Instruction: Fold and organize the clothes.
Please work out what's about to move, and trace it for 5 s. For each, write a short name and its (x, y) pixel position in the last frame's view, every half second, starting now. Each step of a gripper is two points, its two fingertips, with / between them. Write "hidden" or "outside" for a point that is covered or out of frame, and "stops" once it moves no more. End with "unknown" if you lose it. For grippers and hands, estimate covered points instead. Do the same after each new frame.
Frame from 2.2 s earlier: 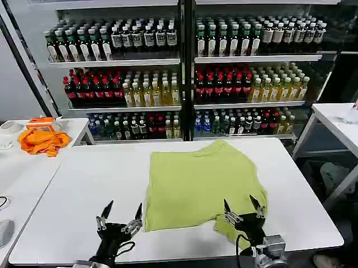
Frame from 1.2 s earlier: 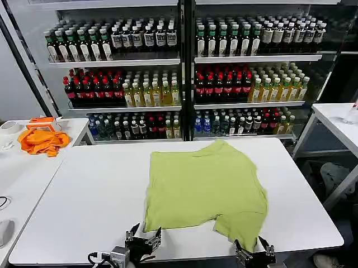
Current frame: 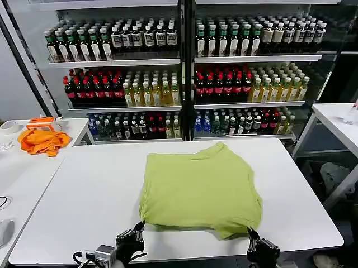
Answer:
green T-shirt: (200, 190) (200, 183) (199, 180) (198, 177) (198, 178) (198, 178) (200, 178) (201, 181) (200, 192) (200, 202) (200, 205)
robot's left gripper: (143, 220)/(144, 220) (144, 208)/(145, 208) (151, 195)/(152, 195) (143, 187)/(161, 191) (139, 194)/(158, 197) (150, 198)/(151, 198) (150, 198)/(150, 198) (146, 201)/(146, 201) (140, 215)/(140, 215) (126, 230)/(147, 233) (116, 208)/(137, 211)
robot's right gripper: (249, 220)/(249, 220) (244, 195)/(244, 195) (242, 177)/(242, 177) (232, 180)/(250, 175) (243, 188)/(262, 183) (254, 199)/(254, 199) (254, 202)/(254, 202) (255, 206)/(255, 206) (257, 217)/(257, 217) (250, 225)/(270, 218) (246, 195)/(266, 190)

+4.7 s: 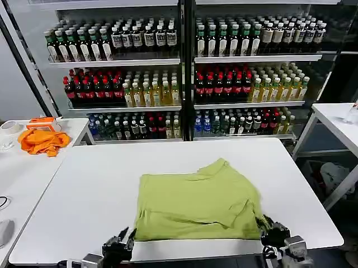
green T-shirt: (200, 205) (200, 205) (200, 205) (200, 205) (200, 204) (201, 203) (201, 202) (201, 202) (201, 210) (200, 213) (200, 213)
robot's left gripper: (121, 225)/(142, 229) (117, 196)/(137, 198) (127, 178)/(145, 179) (133, 174)/(150, 176) (147, 176)/(148, 176) (148, 177)/(148, 177) (146, 170)/(146, 170) (146, 178)/(146, 178) (146, 191)/(146, 191) (136, 194)/(154, 198) (137, 201)/(156, 202)
robot's right gripper: (250, 214)/(270, 208) (239, 182)/(258, 179) (222, 168)/(238, 165) (216, 166)/(231, 163) (222, 167)/(222, 167) (221, 168)/(221, 168) (226, 164)/(226, 164) (235, 167)/(235, 167) (238, 185)/(238, 185) (230, 196)/(248, 192) (231, 200)/(250, 196)

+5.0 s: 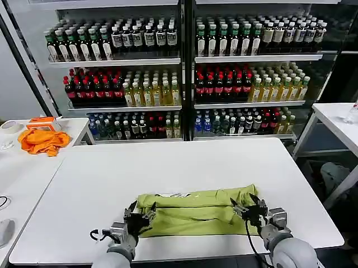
green T-shirt: (200, 213) (200, 213) (197, 212) (170, 210) (155, 207) (161, 205) (164, 206) stops
robot's left gripper: (137, 201)/(156, 202) (148, 207)/(149, 207) (148, 207)/(148, 207) (122, 199)/(122, 199) (88, 183)/(88, 182) (133, 175)/(133, 175) (162, 187)/(174, 178) (170, 185)/(184, 179) (137, 195)/(153, 190) (129, 201)/(146, 196) (142, 198)/(144, 197)
robot's right gripper: (231, 200)/(250, 196) (232, 204)/(251, 199) (233, 204)/(252, 200) (237, 197)/(256, 193) (238, 194)/(257, 190) (240, 194)/(259, 189) stops

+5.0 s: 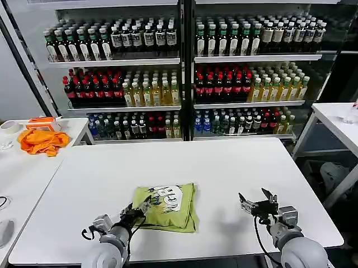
green T-shirt: (164, 208) (167, 207) (143, 203) (101, 196) (88, 189) (138, 183) (175, 184) (179, 187) stops
robot's left gripper: (142, 198)/(144, 197) (145, 197)/(145, 197) (144, 197)/(144, 197) (96, 185)/(96, 184) (82, 170)/(83, 170) (154, 174)/(154, 174) (190, 170)/(208, 176) (189, 162)/(208, 165) (139, 165)/(157, 164) (107, 175)/(126, 172) (100, 179)/(119, 174)
robot's right gripper: (240, 193)/(260, 189) (240, 194)/(259, 190) (241, 194)/(261, 190) (242, 192)/(261, 187) (242, 189)/(262, 185) (244, 187)/(264, 183) (245, 188)/(264, 184) (240, 188)/(259, 184) (220, 189)/(238, 187) (201, 188)/(217, 188) (202, 182)/(202, 182)

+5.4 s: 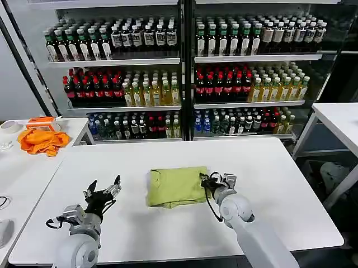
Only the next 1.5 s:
robot's left gripper: (98, 179)/(118, 175) (101, 181)/(121, 178) (105, 186)/(125, 183) (105, 191)/(127, 189)
robot's right gripper: (196, 176)/(206, 176) (204, 170)/(220, 167) (213, 175)/(232, 171) (219, 179)/(238, 175)

